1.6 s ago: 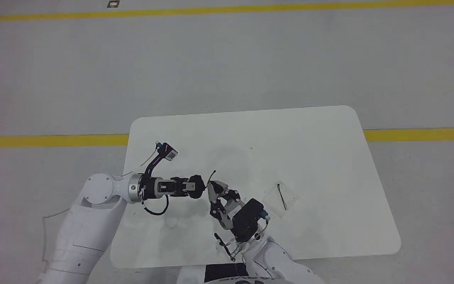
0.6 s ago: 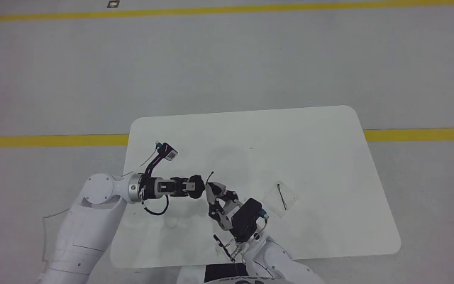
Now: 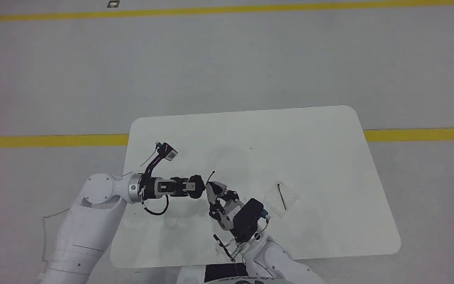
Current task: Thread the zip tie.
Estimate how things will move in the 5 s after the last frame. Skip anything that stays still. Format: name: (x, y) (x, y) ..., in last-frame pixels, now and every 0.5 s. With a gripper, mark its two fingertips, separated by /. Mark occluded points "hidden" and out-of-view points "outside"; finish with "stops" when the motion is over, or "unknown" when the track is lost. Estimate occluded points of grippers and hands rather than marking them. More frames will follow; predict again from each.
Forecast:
robot's right gripper: (207, 183)/(207, 183) (208, 182)/(208, 182) (207, 183)/(208, 182) (208, 182)/(209, 181) (208, 182)/(208, 182) (207, 183)/(207, 182) (205, 184)/(206, 183) (207, 183)/(207, 183) (207, 183)/(207, 183) (205, 184)/(210, 180) (195, 203)/(235, 171)

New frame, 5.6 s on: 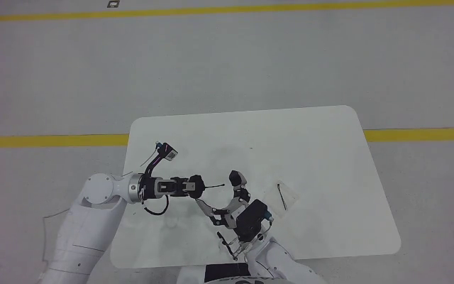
black zip tie: (208, 187) (187, 164) (189, 158) (188, 152) (198, 153) (209, 155) (208, 155) (208, 155) (208, 157) (210, 160) (212, 163)
black zip tie: hidden (178, 171) (182, 170) (187, 168) (196, 168) (204, 170) stops
robot's left gripper: (204, 187)/(204, 187) (186, 169)/(185, 169) (191, 170)/(191, 170) (193, 164)/(192, 164) (202, 165)/(202, 165) (212, 167)/(211, 167) stops
robot's right gripper: (195, 204)/(235, 171) (201, 201)/(245, 165) (201, 199)/(243, 163) (212, 186)/(254, 152) (213, 183)/(255, 149) (213, 180)/(255, 145) (211, 183)/(250, 149) (212, 176)/(230, 159) (214, 170)/(220, 165) (217, 167)/(217, 167) (220, 166)/(221, 166)

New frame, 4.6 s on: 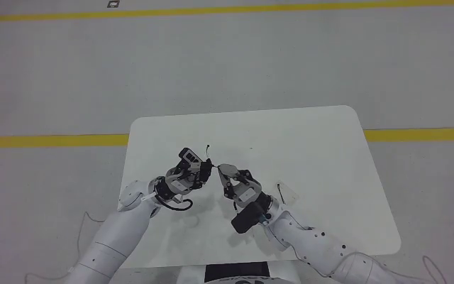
black zip tie: (210, 161) (212, 163) (214, 165) (216, 165) (219, 165) (220, 165) (222, 164) (224, 163) stops
robot's right gripper: (217, 167)/(217, 167) (221, 166)/(221, 166) (223, 165)/(223, 165) (224, 164)/(225, 164) (226, 164)/(226, 163) (228, 163)/(228, 162) (229, 161)/(229, 161) (231, 161)/(231, 160) stops

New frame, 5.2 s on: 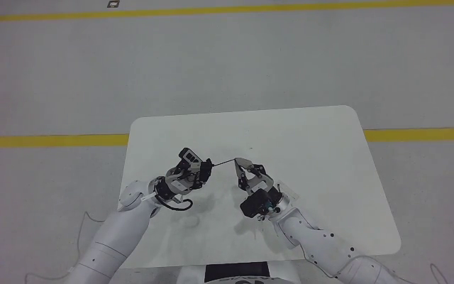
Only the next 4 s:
robot's right gripper: (234, 159)/(234, 159) (236, 159)/(237, 158) (239, 158)/(239, 158) (240, 158)/(240, 157) (237, 173)/(273, 146) (240, 172)/(281, 144) (272, 160)/(318, 133) stops

